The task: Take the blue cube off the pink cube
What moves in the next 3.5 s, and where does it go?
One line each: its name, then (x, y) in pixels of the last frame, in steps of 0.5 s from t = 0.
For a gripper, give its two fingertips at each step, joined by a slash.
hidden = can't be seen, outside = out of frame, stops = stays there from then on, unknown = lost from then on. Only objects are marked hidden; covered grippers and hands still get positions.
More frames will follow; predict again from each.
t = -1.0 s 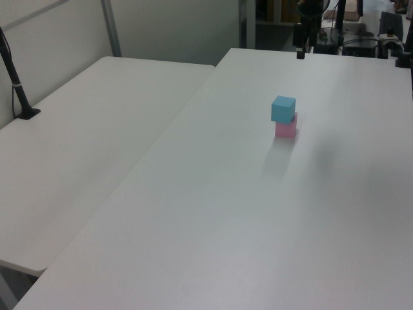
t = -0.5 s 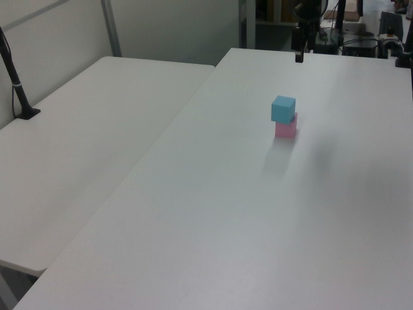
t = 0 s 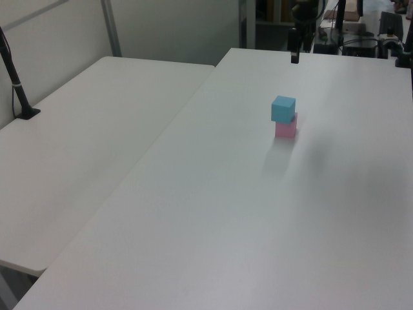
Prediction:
blue cube: (283, 110) (283, 110) (283, 110) (279, 107) (261, 114) (237, 146) (227, 157) (225, 157)
gripper: (307, 51)/(295, 63) (292, 66)/(281, 79) (289, 97)/(279, 111) (285, 108)/(279, 118) (267, 112)/(262, 122) (238, 148)/(231, 159) (231, 155)/(223, 168) (236, 109)/(222, 124)

